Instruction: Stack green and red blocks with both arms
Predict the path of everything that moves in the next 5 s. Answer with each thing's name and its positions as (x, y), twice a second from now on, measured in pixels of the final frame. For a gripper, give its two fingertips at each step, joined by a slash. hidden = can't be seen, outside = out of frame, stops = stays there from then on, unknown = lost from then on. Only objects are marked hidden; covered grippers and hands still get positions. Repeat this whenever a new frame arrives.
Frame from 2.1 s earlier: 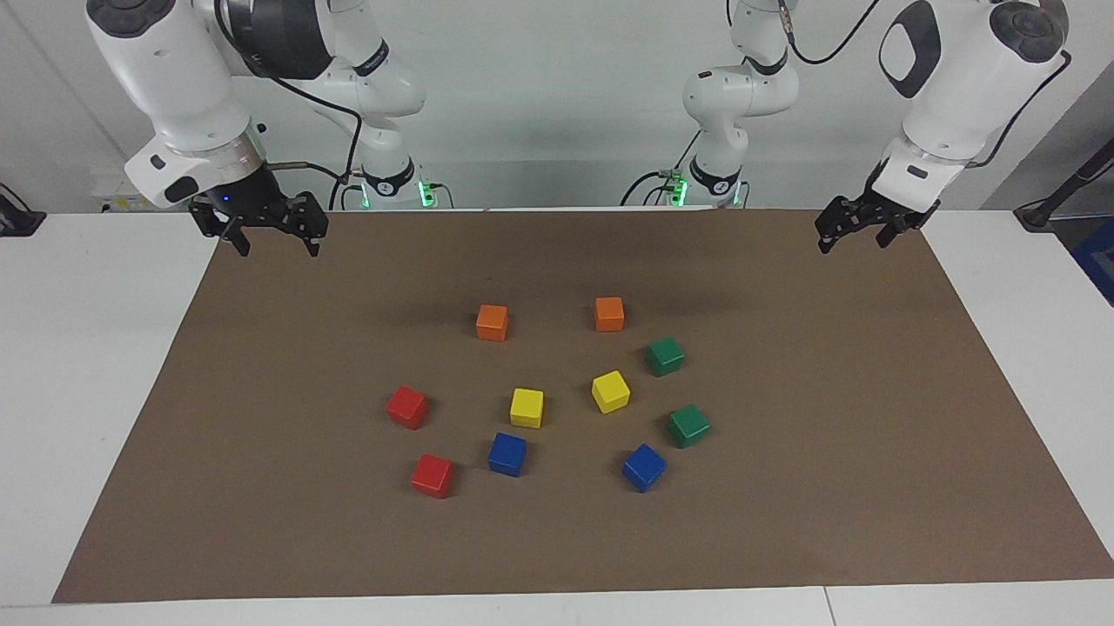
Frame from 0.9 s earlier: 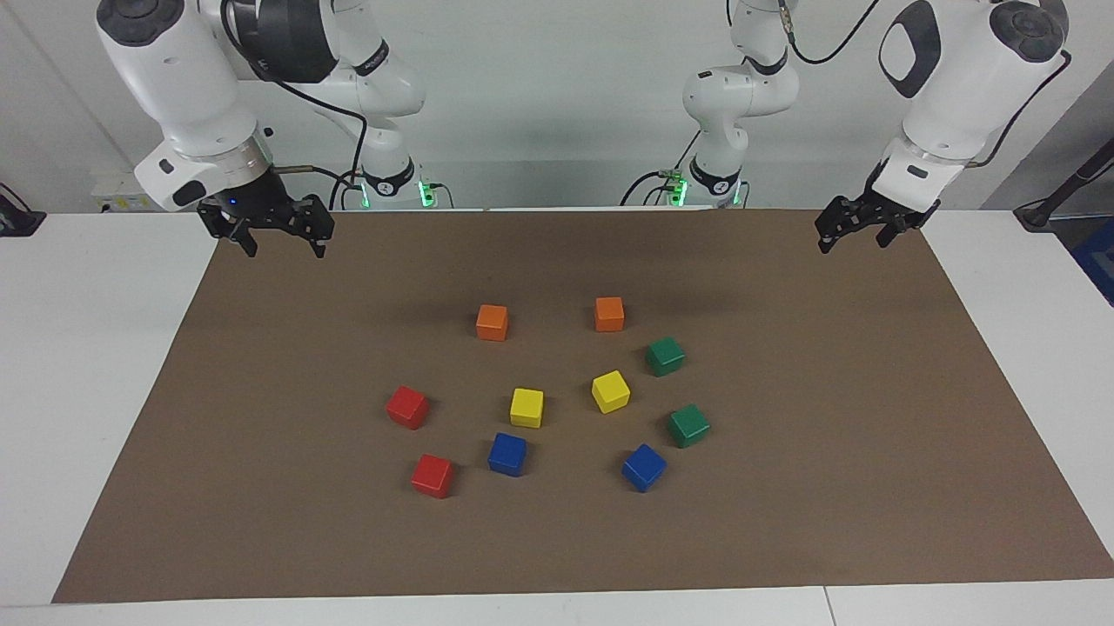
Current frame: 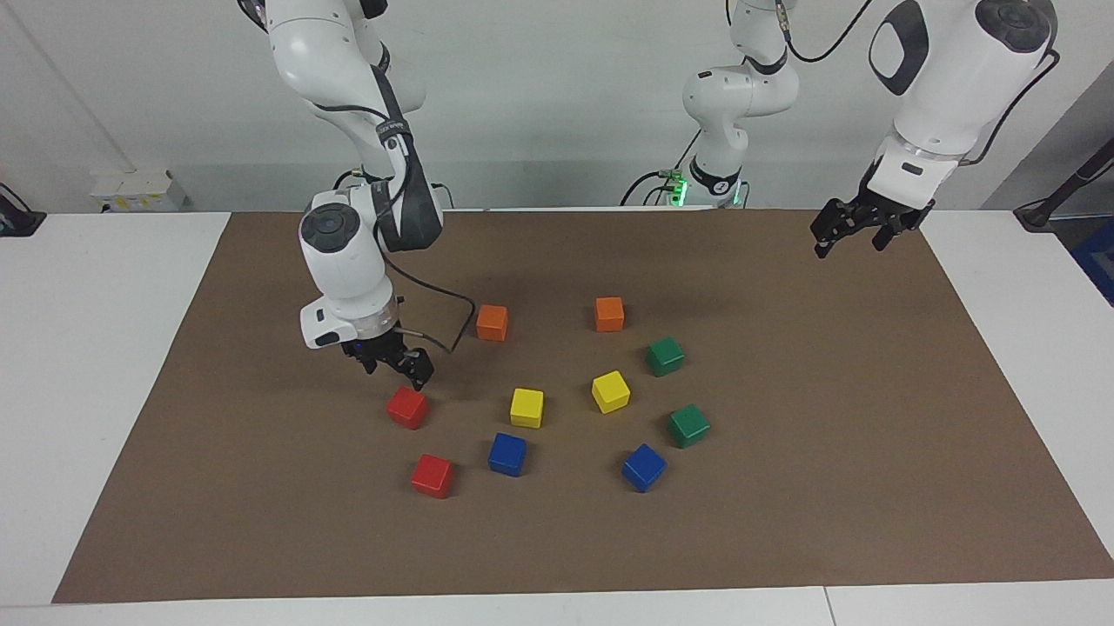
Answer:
red block: (407, 407) (407, 407) (406, 409) (399, 410) (325, 402) (293, 402) stops
green block: (665, 355) (665, 355) (665, 355) (665, 355) (676, 353) (782, 364) (819, 381) stops
robot's left gripper: (824, 253)/(877, 246) (725, 322)/(771, 310) (663, 357)/(703, 341) (646, 366)/(685, 350) (655, 365)/(678, 355) (777, 368)/(804, 365) (801, 386)/(827, 385) (796, 386)/(837, 386) (739, 402)/(784, 387) (692, 438)/(733, 417) (669, 439)/(708, 418)
robot's right gripper: (374, 371)/(417, 387) (381, 387)/(422, 403) (388, 395)/(420, 409) (391, 402)/(415, 412) (317, 395)/(345, 400) (284, 398)/(312, 399) (277, 393)/(325, 394) (322, 385)/(377, 392) (379, 434)/(430, 448) (399, 462)/(449, 476) (405, 473)/(453, 488)

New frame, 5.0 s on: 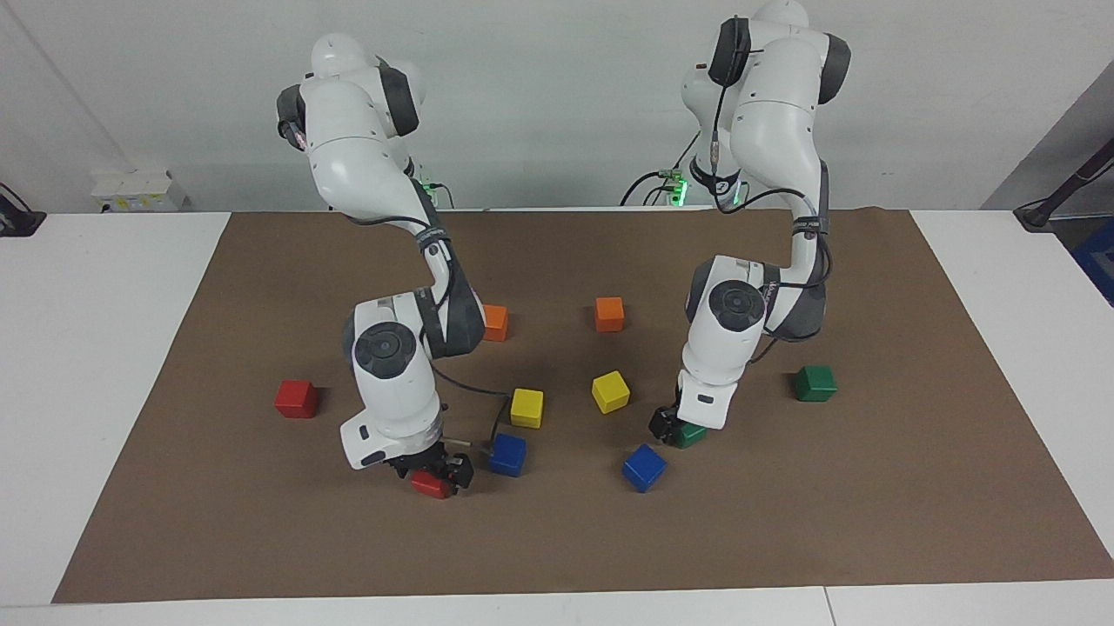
red block: (432, 476) (421, 475) (328, 426) (278, 381) stops
green block: (688, 424) (717, 410) (858, 357) (842, 368) (830, 374) stops
robot's left gripper: (668, 439)/(707, 418) (699, 420)/(722, 406) (836, 357)/(866, 356) (825, 366)/(853, 368) (814, 376)/(842, 378) (814, 376)/(842, 378) (802, 369)/(846, 372) (827, 336)/(879, 340) (855, 259)/(909, 260) (857, 240)/(910, 237) (857, 238)/(910, 232)
robot's right gripper: (406, 474)/(453, 488) (413, 481)/(440, 490) (316, 432)/(348, 436) (265, 386)/(296, 388) (269, 395)/(299, 397) (269, 394)/(298, 397) (254, 389)/(305, 394) (241, 361)/(296, 365) (241, 266)/(302, 269) (254, 242)/(315, 244) (250, 235)/(312, 237)

